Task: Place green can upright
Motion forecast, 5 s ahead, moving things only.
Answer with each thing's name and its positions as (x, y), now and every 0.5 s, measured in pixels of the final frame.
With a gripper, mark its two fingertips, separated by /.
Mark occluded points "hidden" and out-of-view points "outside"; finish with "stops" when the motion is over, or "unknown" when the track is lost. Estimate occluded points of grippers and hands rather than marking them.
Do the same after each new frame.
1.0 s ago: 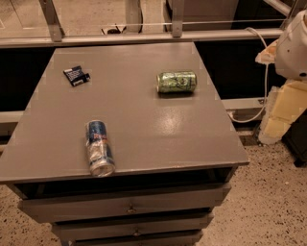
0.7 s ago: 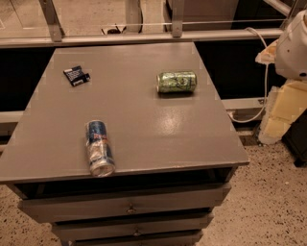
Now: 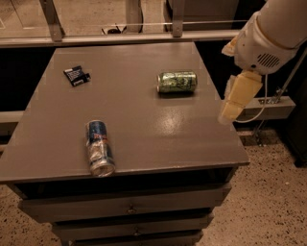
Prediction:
green can: (177, 82) (177, 82) (177, 82) (177, 82) (177, 82) (180, 77) (185, 64) (182, 64) (178, 64) (176, 72) (175, 83)
robot gripper: (223, 122)/(224, 107) (196, 110)/(197, 97) (169, 98)/(170, 86) (161, 101)/(163, 86) (159, 101)/(160, 86) (163, 88)/(164, 77) (166, 71)/(164, 62) (166, 66)/(165, 55) (166, 61)/(166, 48) (167, 68)/(167, 55) (168, 78)/(168, 66)

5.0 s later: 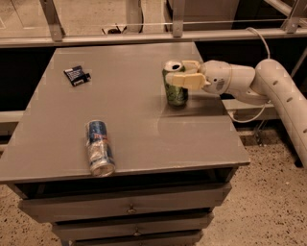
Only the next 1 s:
robot gripper: (168, 78)/(168, 66) (171, 82)/(172, 68) (170, 85)/(171, 68)

